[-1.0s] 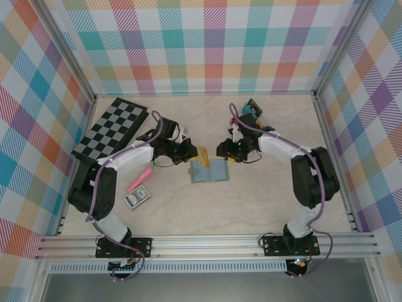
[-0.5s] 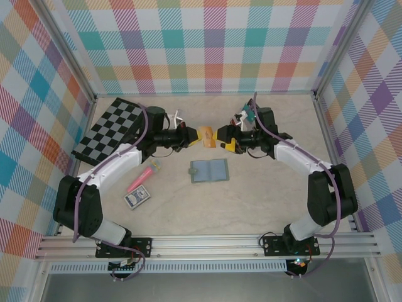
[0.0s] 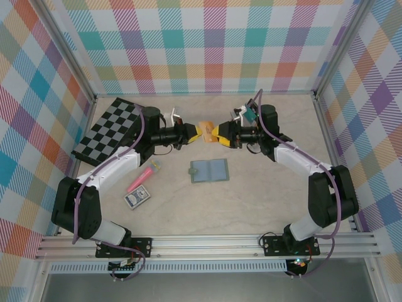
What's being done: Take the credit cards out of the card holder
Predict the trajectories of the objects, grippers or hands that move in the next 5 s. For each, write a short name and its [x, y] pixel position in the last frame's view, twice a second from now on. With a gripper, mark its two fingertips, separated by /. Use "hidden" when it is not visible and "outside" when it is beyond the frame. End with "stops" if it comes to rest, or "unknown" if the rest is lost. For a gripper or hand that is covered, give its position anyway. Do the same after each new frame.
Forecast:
orange credit card: [209, 131] [222, 128] [235, 125] [251, 126] [261, 129] stops
robot's left gripper: [202, 130]/[202, 130] [201, 131]/[201, 131] [182, 147]/[194, 136] [171, 154]/[188, 143] [172, 155]/[189, 144] [174, 154]/[190, 144] [174, 154]/[190, 144] [179, 160]/[195, 150] [195, 162]/[204, 157] [198, 162]/[204, 159] [198, 165]/[203, 163]
robot's right gripper: [213, 132]/[215, 137] [214, 134]/[214, 134] [227, 126]/[227, 126] [261, 125]/[261, 125] [266, 127]/[266, 127] [265, 130]/[267, 129] [261, 123]/[268, 121] [243, 137]/[253, 139] [219, 161]/[227, 163] [220, 163]/[228, 164] [220, 164]/[225, 165]

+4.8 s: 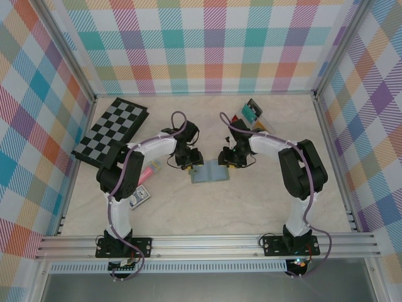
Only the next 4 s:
robot's left gripper: [197, 165]/[204, 162] [200, 166]/[202, 165] [202, 166]/[203, 166] [193, 152]/[204, 148] [141, 137]/[164, 128] [116, 159]/[138, 149] [121, 156]/[142, 150] [125, 152]/[146, 147] [125, 148]/[145, 142]
robot's right gripper: [221, 164]/[227, 165] [219, 165]/[223, 166] [216, 166]/[219, 167] [224, 139]/[239, 139] [265, 127]/[291, 130] [280, 143]/[303, 149] [270, 149]/[293, 151] [268, 144]/[289, 144] [266, 145]/[287, 145]

